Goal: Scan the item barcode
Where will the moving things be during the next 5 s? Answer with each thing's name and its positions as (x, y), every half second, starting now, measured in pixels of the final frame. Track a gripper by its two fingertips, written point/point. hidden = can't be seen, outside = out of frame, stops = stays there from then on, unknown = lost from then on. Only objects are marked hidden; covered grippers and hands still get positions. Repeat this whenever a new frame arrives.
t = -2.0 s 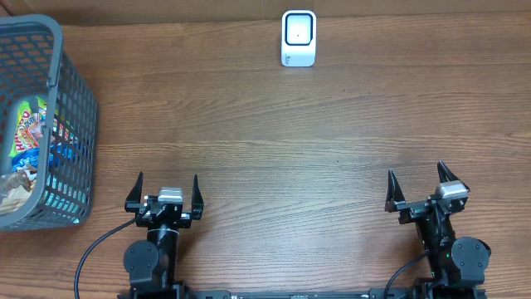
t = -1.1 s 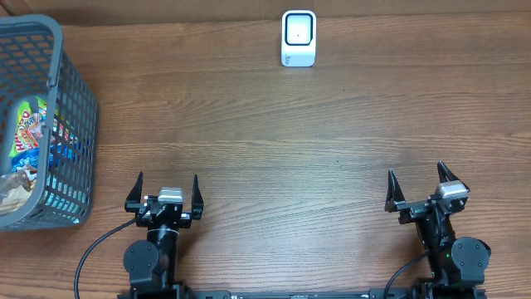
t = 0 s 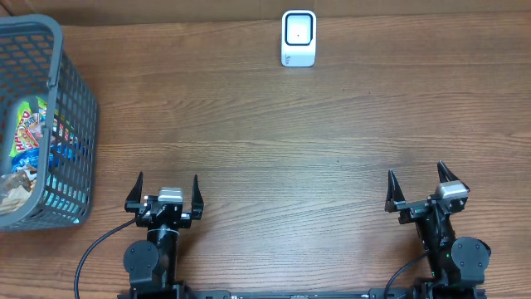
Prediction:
robot's left gripper: (144, 174)/(190, 176) (144, 174)/(190, 176) (144, 174)/(190, 176) (144, 174)/(190, 176) (145, 173)/(191, 176) (142, 169)/(191, 171) (135, 118)/(186, 126) (165, 88)/(207, 98) (130, 84)/(177, 76) outside/(16, 78) outside
robot's right gripper: (391, 171)/(437, 162) (392, 170)/(438, 161) (386, 172)/(432, 159) (386, 172)/(432, 159) (386, 172)/(432, 159) (386, 172)/(431, 159) (403, 161)/(454, 147) (401, 73)/(450, 59) (360, 52)/(382, 47) (349, 52)/(371, 56) (350, 52)/(372, 56)

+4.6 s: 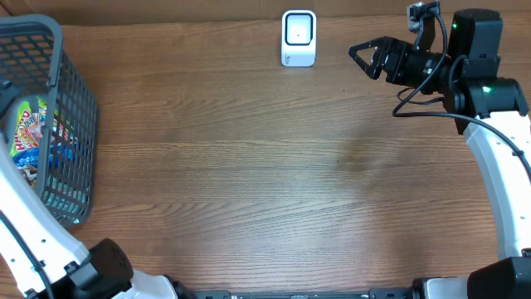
green Haribo candy bag: (39, 127) (41, 127) (43, 127) (41, 125) (110, 121) (179, 117) (234, 113) stops
robot's left gripper: outside outside (32, 138)/(59, 112) (51, 124)/(51, 124) outside (201, 73)/(201, 73) (235, 113)/(235, 113) (109, 70)/(152, 52) outside (16, 159)/(33, 119) (35, 167)/(52, 130)

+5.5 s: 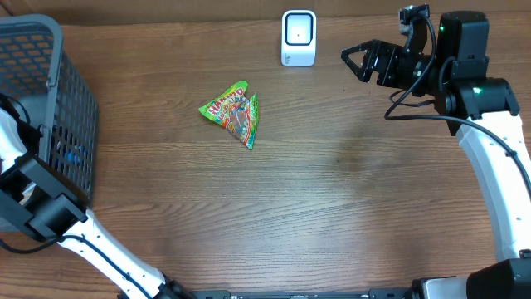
blue cookie pack: (43, 156) (38, 153) (72, 96) (141, 59) (200, 133) (209, 141) stops
beige and clear snack bag: (14, 189) (14, 189) (14, 187) (15, 184) (15, 184) (15, 184) (15, 184) (15, 184) (15, 182) (15, 172) (14, 162)
robot's left gripper: (61, 176)/(75, 149) (65, 162)/(66, 160) (13, 85)/(14, 83) (169, 67)/(172, 66) (210, 145)/(212, 145) (194, 115)/(218, 109) (30, 125)/(76, 85) outside/(6, 114) (5, 198)/(33, 167) (14, 207)/(41, 181) (31, 192)/(32, 192)

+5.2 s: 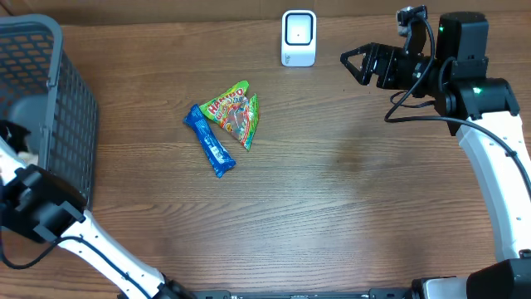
beige and clear snack bag: (14, 158) (101, 122) (188, 85) (214, 114) (221, 141) stops
teal snack packet: hidden hidden (56, 194) (56, 194) (56, 194) (56, 194) (56, 194) (56, 194) (55, 194) (26, 155) (126, 64)
robot's left gripper: (21, 169)/(22, 168) (28, 64)/(28, 64) (184, 86)/(184, 86) (212, 142)/(223, 141) (197, 103)/(224, 98) outside/(31, 95) (5, 188)/(20, 144) (52, 211)/(66, 173) (67, 203)/(67, 201) (13, 148)/(13, 147) (138, 72)/(139, 71)

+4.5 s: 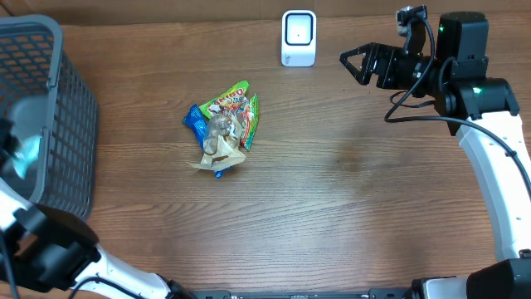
teal snack packet: (26, 155) (126, 64) (264, 123) (266, 143) (267, 150) (267, 150) (268, 151) (269, 151) (270, 152) (279, 154) (288, 155)
robot's left gripper: (13, 148)/(13, 147) (138, 72)/(139, 71) (259, 123)/(261, 123) (256, 139)/(284, 141) (208, 53)/(241, 49) (192, 58)/(224, 52) (196, 71)/(225, 64) (191, 71)/(232, 60) stops
robot's right gripper: (341, 58)/(367, 60) (341, 58)/(367, 60) (341, 59)/(367, 61) (342, 58)/(369, 60) (331, 78)/(356, 87) (275, 135)/(301, 142) (260, 148)/(280, 152) (268, 149)/(276, 150) (283, 150)/(283, 150) (320, 141)/(332, 143) (267, 155)/(287, 141)

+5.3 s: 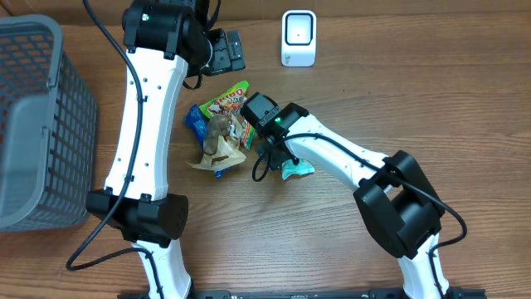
teal snack packet: (293, 156) (300, 149) (308, 143) (308, 142) (308, 144) (319, 139) (323, 140) (328, 140) stops
robot's right gripper: (276, 157)/(297, 141) (296, 152)/(297, 151) (296, 157)/(297, 157) (303, 141)/(303, 142) (309, 144)/(315, 148) (341, 127)/(362, 132) (338, 116)/(338, 116) (326, 131)/(326, 131) (333, 114)/(334, 114) (358, 99)/(358, 99) (328, 148)/(351, 157)

